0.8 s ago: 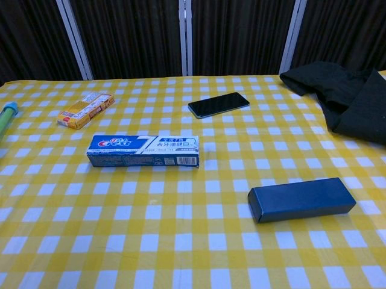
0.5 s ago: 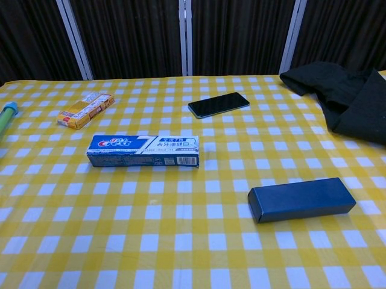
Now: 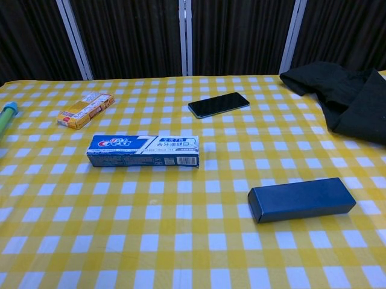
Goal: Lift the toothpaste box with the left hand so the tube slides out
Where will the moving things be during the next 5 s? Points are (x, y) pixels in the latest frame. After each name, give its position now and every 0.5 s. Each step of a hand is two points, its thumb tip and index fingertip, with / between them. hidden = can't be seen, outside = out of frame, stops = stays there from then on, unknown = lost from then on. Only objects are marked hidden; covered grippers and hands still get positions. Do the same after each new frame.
blue and white Crest toothpaste box: (144, 151) (144, 151) (144, 151) (144, 151) (143, 151) (141, 147) (129, 126) (98, 67) (93, 15) (89, 8) (124, 92)
blue and white toothpaste tube: hidden hidden hidden hidden hidden hidden hidden hidden (194, 93) (183, 106) (180, 109)
left robot hand: outside (0, 105)/(24, 57) (33, 126)/(61, 78) (75, 149)/(104, 106) (101, 157)/(124, 124) (117, 156)/(134, 133) (105, 135)/(122, 111) (68, 71)/(92, 47) outside (41, 3)/(68, 0) (61, 71)/(95, 40)

